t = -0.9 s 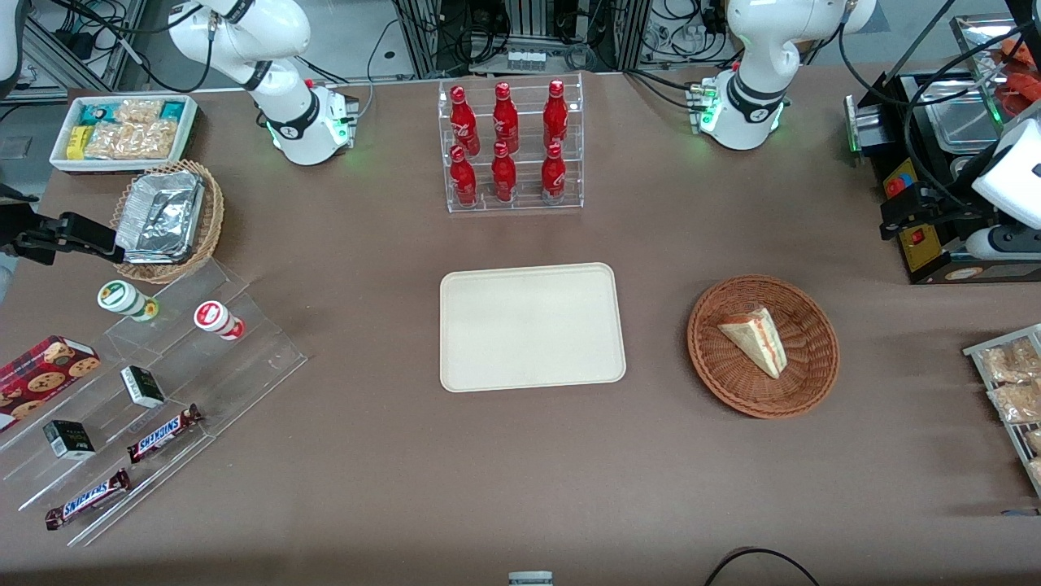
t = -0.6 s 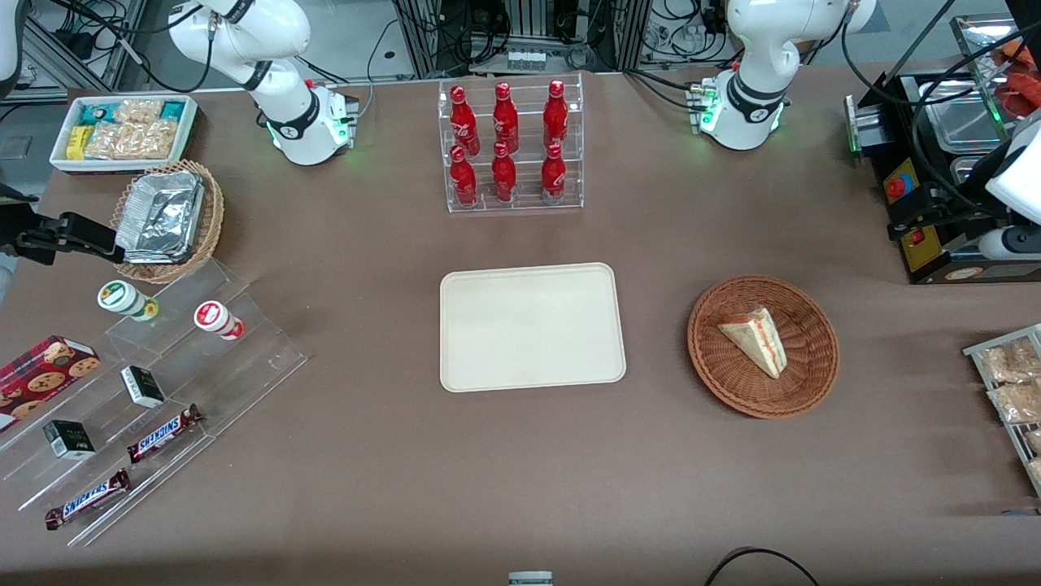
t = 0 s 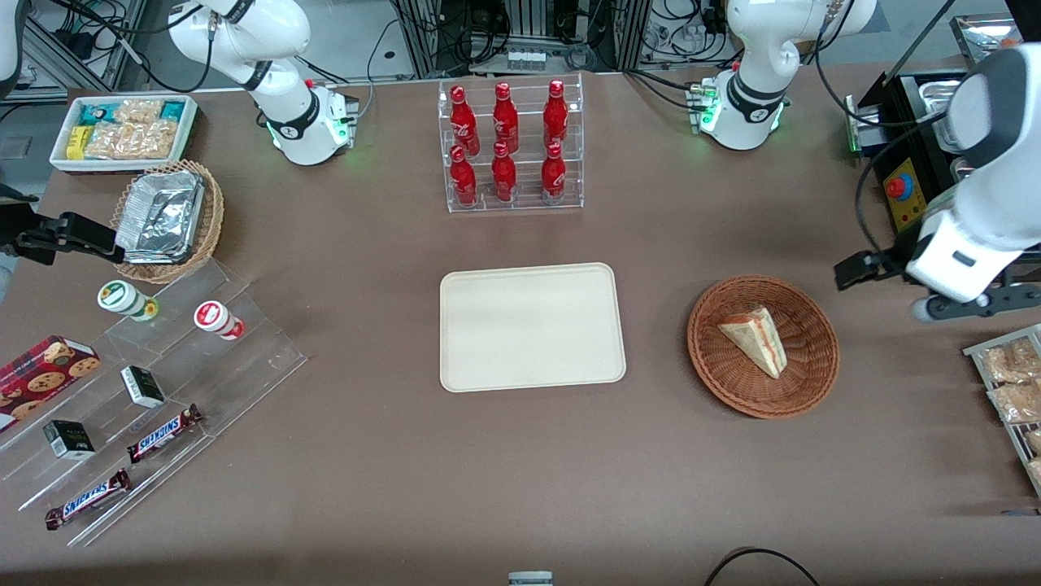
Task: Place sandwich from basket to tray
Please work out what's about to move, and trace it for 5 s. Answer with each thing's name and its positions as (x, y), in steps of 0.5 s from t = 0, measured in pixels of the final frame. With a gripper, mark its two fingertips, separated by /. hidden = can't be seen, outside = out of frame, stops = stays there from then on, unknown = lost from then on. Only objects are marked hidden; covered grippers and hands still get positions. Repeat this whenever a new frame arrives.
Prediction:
triangular sandwich: (755, 340) (755, 340) (755, 340) (755, 340) (755, 340) (756, 342) (758, 348) (709, 335) (607, 332) (557, 334) (546, 332)
gripper: (842, 283)/(902, 274) (781, 320)/(825, 296) (764, 333)/(799, 308) (752, 339)/(784, 314) (742, 336)/(774, 311) (741, 338)/(764, 319) (753, 337)/(763, 330) (705, 307)/(713, 304) (596, 301)/(604, 299) (548, 308)/(555, 307) (532, 307)/(539, 306)

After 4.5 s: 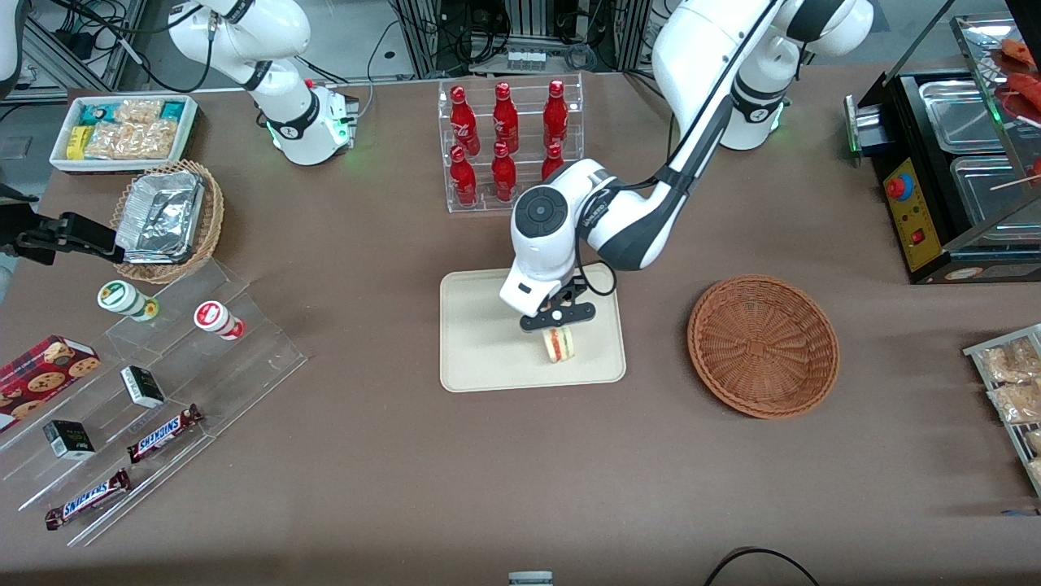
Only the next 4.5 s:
triangular sandwich: (556, 334) (546, 332) (535, 331) stops
gripper: (547, 308)/(555, 307) (532, 307)/(539, 306) (529, 312)/(537, 312) (511, 314)/(548, 311) (546, 309)/(595, 299) (672, 313)/(727, 296) (797, 287)/(859, 276) (849, 250)/(916, 247) (872, 241)/(940, 240) (878, 237)/(947, 236)

